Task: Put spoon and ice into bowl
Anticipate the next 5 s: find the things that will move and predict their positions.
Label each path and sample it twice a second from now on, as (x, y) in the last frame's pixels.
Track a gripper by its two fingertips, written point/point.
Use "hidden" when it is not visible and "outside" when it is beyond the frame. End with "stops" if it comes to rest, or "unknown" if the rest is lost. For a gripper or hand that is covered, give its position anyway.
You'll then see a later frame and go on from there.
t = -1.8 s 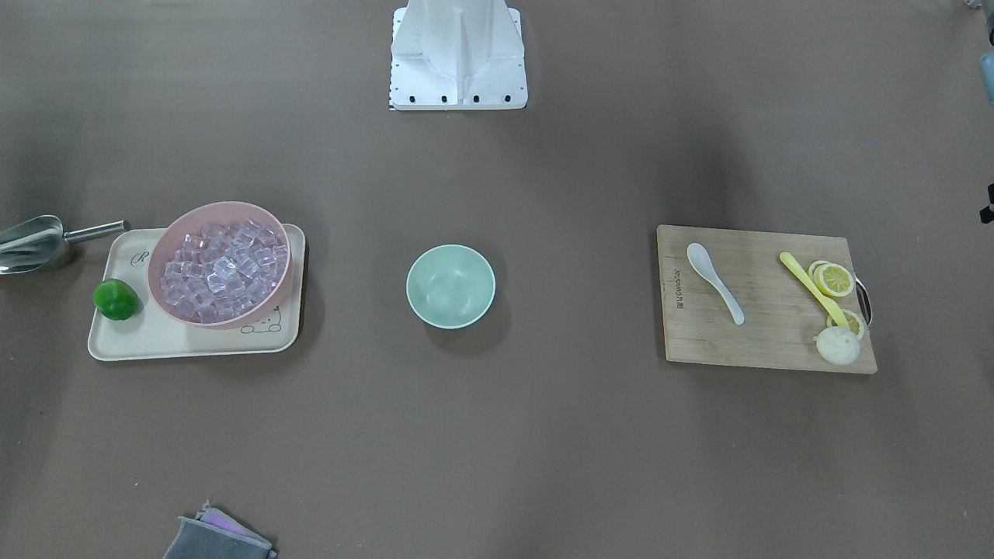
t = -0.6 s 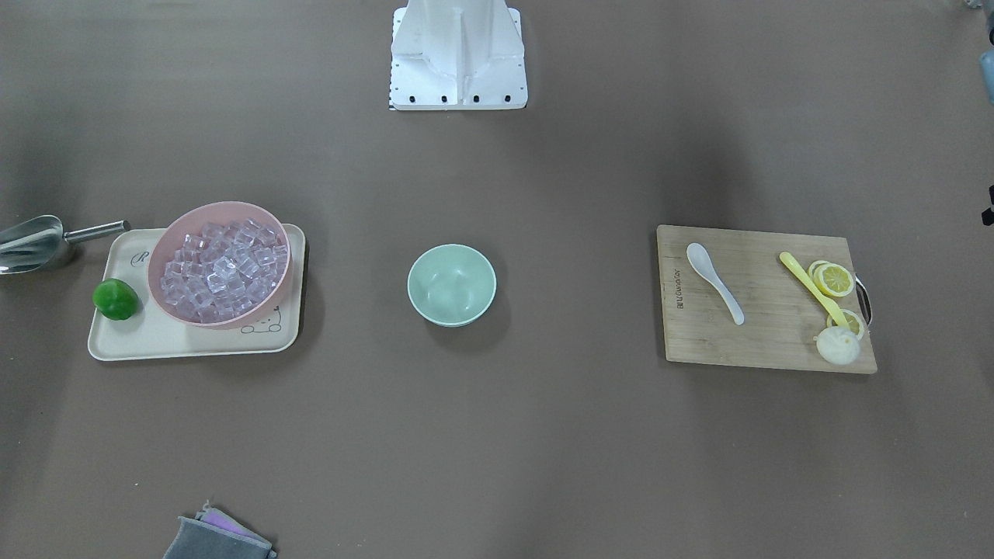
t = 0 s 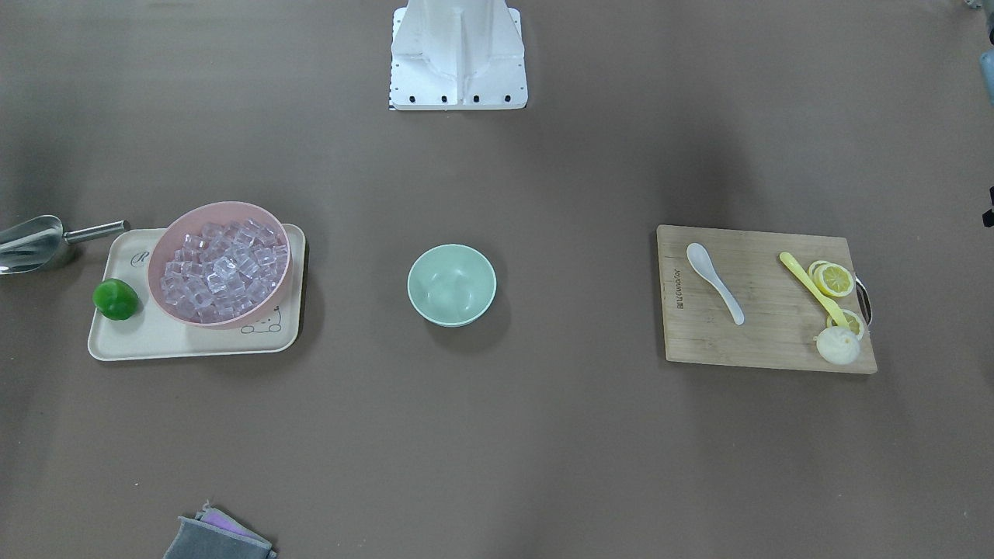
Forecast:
clear ice cube: (225, 269) (225, 269) (225, 269) (225, 269) (225, 269) (225, 269) (225, 269) (225, 269) (225, 269) (225, 269) (255, 263)
robot's left gripper: outside/(987, 223) outside/(986, 223) outside/(986, 222) outside/(986, 224) (992, 257)/(933, 252) (869, 275)/(818, 277) (796, 282)/(747, 287) (779, 282)/(729, 288) (779, 282)/(729, 288) (779, 281)/(730, 287) (764, 281)/(720, 287)
robot's right gripper: outside outside outside outside outside (115, 281)/(57, 293) (210, 277)/(155, 284) (251, 272)/(201, 276) (242, 275)/(211, 276) (241, 274)/(219, 275) (267, 270)/(246, 270)

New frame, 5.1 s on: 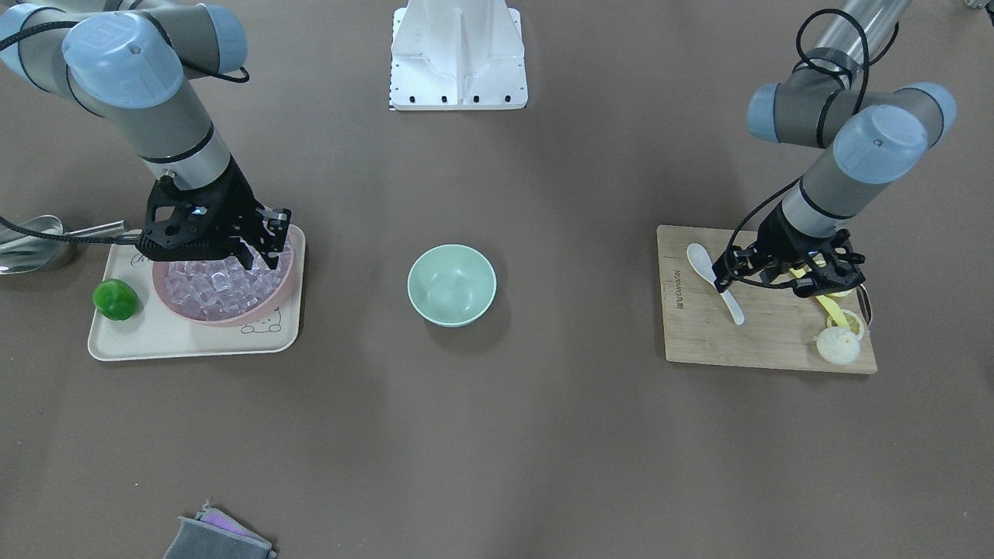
white spoon: (714, 281) (715, 281) (698, 280) (640, 277) (582, 273) (521, 270) (461, 267) (461, 282) (461, 298) stops
clear ice cube: (261, 262) (346, 260) (410, 261) (423, 271) (437, 282) (444, 287) stops
robot's left gripper: (761, 282)/(718, 289) (739, 286)/(707, 292) (721, 290)/(713, 291) (690, 290)/(681, 291) (605, 287)/(596, 288) (518, 284)/(508, 285) (469, 277)/(458, 278) (522, 303)/(475, 305) (679, 329)/(626, 328) (882, 318)/(822, 307) outside/(937, 262)
robot's right gripper: (275, 269)/(254, 270) (354, 258)/(334, 258) (433, 277)/(414, 276) (454, 285)/(436, 284) (459, 275)/(413, 273) (355, 250)/(295, 253) (254, 250)/(191, 256) (208, 256)/(143, 263) (106, 279)/(34, 290) outside outside

